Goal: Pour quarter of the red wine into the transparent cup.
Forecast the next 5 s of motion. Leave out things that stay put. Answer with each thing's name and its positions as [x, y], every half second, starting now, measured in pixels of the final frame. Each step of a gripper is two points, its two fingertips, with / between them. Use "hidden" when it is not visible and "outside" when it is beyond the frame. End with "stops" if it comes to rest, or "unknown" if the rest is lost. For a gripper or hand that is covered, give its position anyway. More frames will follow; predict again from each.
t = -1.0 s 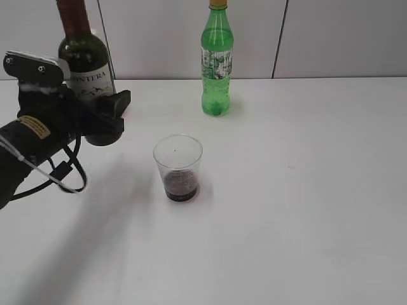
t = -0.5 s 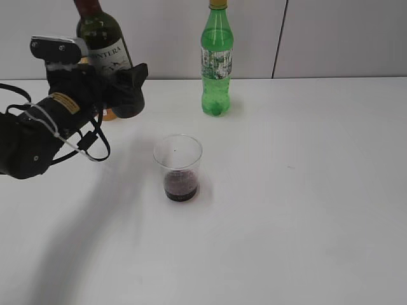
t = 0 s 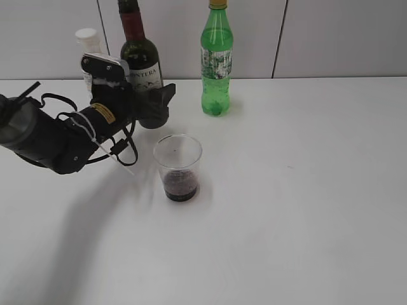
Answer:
red wine bottle: [142, 69] [142, 74] [143, 80] [144, 86] [147, 86] stops
robot's left gripper: [135, 73]/[160, 78] [136, 88]/[160, 92] [136, 90]/[160, 94] [136, 90]/[160, 95] [130, 70]/[160, 74] [128, 55]/[159, 61] [116, 10]/[151, 19] outside outside outside outside

